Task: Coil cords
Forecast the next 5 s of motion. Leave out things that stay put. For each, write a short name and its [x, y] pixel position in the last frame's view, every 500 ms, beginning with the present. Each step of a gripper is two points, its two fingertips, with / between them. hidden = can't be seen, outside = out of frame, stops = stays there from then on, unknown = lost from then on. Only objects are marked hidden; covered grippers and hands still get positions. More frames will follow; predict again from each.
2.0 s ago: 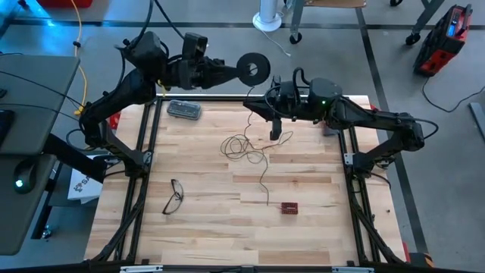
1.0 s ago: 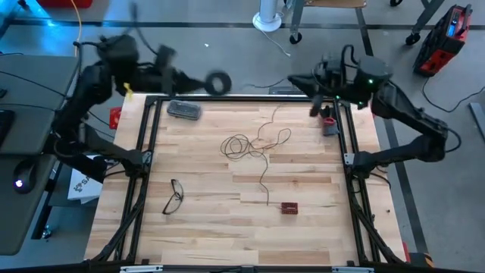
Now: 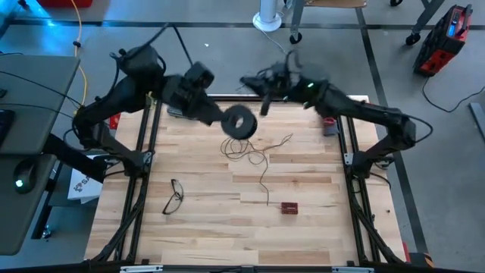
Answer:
black spool: [239, 122] [208, 70] [225, 34] [236, 106] [217, 68] [211, 31] [235, 89] [231, 147] [217, 139] [209, 57] [208, 23]
thin dark cord: [252, 146] [257, 140] [252, 141] [254, 142] [257, 139] [255, 138] [252, 144] [258, 137] [264, 136] [256, 137] [251, 139]
robot's left gripper: [229, 119]/[229, 119] [199, 78]/[199, 78] [215, 21]/[215, 21] [230, 107]/[230, 107] [200, 84]/[200, 84] [210, 21]/[210, 21] [223, 91]/[223, 91] [221, 144]/[221, 144] [209, 132]/[209, 132] [201, 22]/[201, 22] [199, 32]/[199, 32]
robot's right gripper: [241, 79]/[241, 79] [303, 74]/[303, 74] [265, 105]/[265, 105] [245, 85]/[245, 85] [305, 65]/[305, 65] [286, 102]/[286, 102] [245, 101]/[245, 101] [288, 52]/[288, 52] [337, 44]/[337, 44] [313, 95]/[313, 95] [272, 136]/[272, 134]

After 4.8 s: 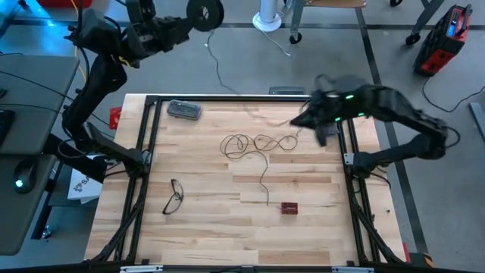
black spool: [205, 13] [212, 34] [229, 54] [235, 60] [235, 59] [236, 58] stops
thin dark cord: [252, 137] [249, 141] [253, 146] stops
robot's left gripper: [196, 21]/[196, 21] [201, 40]/[201, 40] [224, 63]/[224, 63] [224, 63]/[224, 63] [224, 61]/[224, 61] stops
robot's right gripper: [290, 125]/[290, 125] [263, 143]/[263, 132] [244, 98]/[248, 81] [230, 103]/[233, 85] [229, 102]/[230, 93] [230, 99]/[230, 96] [234, 104]/[236, 93] [235, 104]/[236, 96] [234, 101]/[235, 96] [232, 103]/[232, 99] [235, 100]/[235, 98]

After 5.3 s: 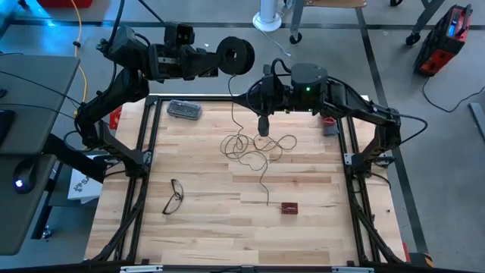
black spool: [235, 55] [233, 137] [232, 39] [227, 88] [225, 104] [214, 58] [214, 37] [228, 83] [226, 103] stops
robot's left gripper: [224, 59]/[224, 59] [223, 132]/[223, 132] [223, 42]/[223, 42] [212, 77]/[212, 77] [228, 129]/[228, 129] [194, 40]/[194, 40] [212, 46]/[212, 46] [211, 93]/[211, 93] [215, 121]/[215, 121] [216, 90]/[216, 90] [210, 105]/[210, 105]
robot's right gripper: [234, 100]/[234, 100] [259, 57]/[259, 57] [278, 94]/[278, 94] [233, 97]/[233, 97] [255, 52]/[255, 52] [287, 66]/[287, 66] [236, 110]/[236, 110] [234, 82]/[234, 82] [258, 48]/[258, 48] [273, 44]/[273, 44] [289, 94]/[291, 85]

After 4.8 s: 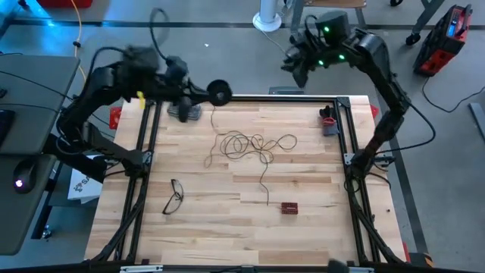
black spool: [219, 93] [236, 120] [233, 124] [237, 121] [245, 117] [253, 113] [257, 113] [258, 115] [268, 108] stops
robot's left gripper: [212, 97]/[212, 97] [230, 124]/[230, 124] [227, 129]/[227, 129] [231, 126]/[231, 126] [235, 128]/[235, 128] [235, 128]/[235, 128] [213, 115]/[215, 122] [236, 120]/[239, 128] [244, 111]/[243, 119] [253, 117]/[250, 124] [253, 123]/[250, 129]
robot's right gripper: [282, 70]/[284, 65] [279, 109]/[280, 99] [246, 124]/[247, 114] [247, 131]/[248, 121] [246, 130]/[247, 121] [248, 128]/[248, 128] [270, 117]/[270, 117] [260, 122]/[260, 122] [272, 115]/[272, 115] [275, 115]/[275, 115] [276, 116]/[276, 116]

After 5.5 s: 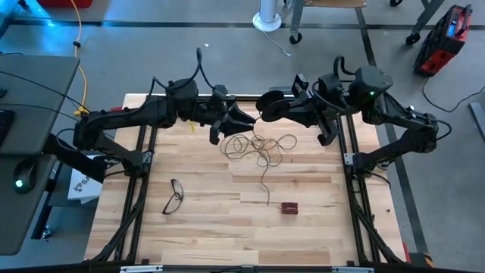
black spool: [272, 106] [273, 97] [273, 96] [273, 95] [274, 94] [272, 98] [262, 127] [253, 145] [253, 144] [257, 136] [263, 127]
robot's left gripper: [255, 122]/[253, 128] [255, 125]/[253, 131] [258, 125]/[256, 131] [257, 126]/[256, 130] [257, 128]/[257, 128] [260, 119]/[260, 119] [264, 122]/[264, 122] [258, 103]/[258, 103] [253, 100]/[253, 100] [252, 101]/[252, 101] [233, 121]/[233, 121]
robot's right gripper: [278, 112]/[278, 112] [278, 104]/[278, 104] [278, 102]/[278, 102] [278, 102]/[278, 102] [278, 101]/[278, 101] [277, 101]/[277, 101] [263, 130]/[263, 130] [263, 150]/[263, 150] [259, 148]/[259, 148] [260, 146]/[260, 146] [273, 131]/[273, 131]

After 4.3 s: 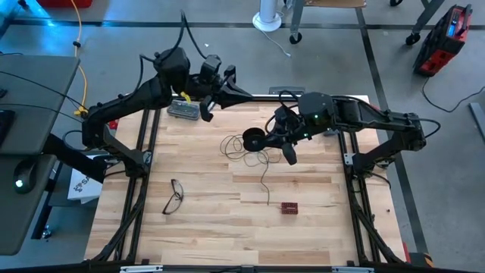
black spool: [255, 140] [261, 130] [267, 121] [268, 112] [269, 104] [269, 95] [269, 89] [269, 84] [269, 80] stops
robot's left gripper: [252, 97]/[252, 97] [246, 113]/[246, 113] [239, 133]/[240, 135] [247, 129]/[248, 138] [248, 124]/[249, 133] [251, 123]/[252, 134] [254, 116]/[256, 127] [259, 120]/[261, 131] [261, 118]/[263, 128] [262, 123]/[263, 129] [262, 123]/[263, 125]
robot's right gripper: [259, 144]/[259, 144] [263, 142]/[263, 142] [274, 126]/[274, 126] [272, 119]/[272, 119] [272, 110]/[272, 110] [272, 103]/[272, 103] [273, 92]/[273, 92] [271, 90]/[271, 90] stops

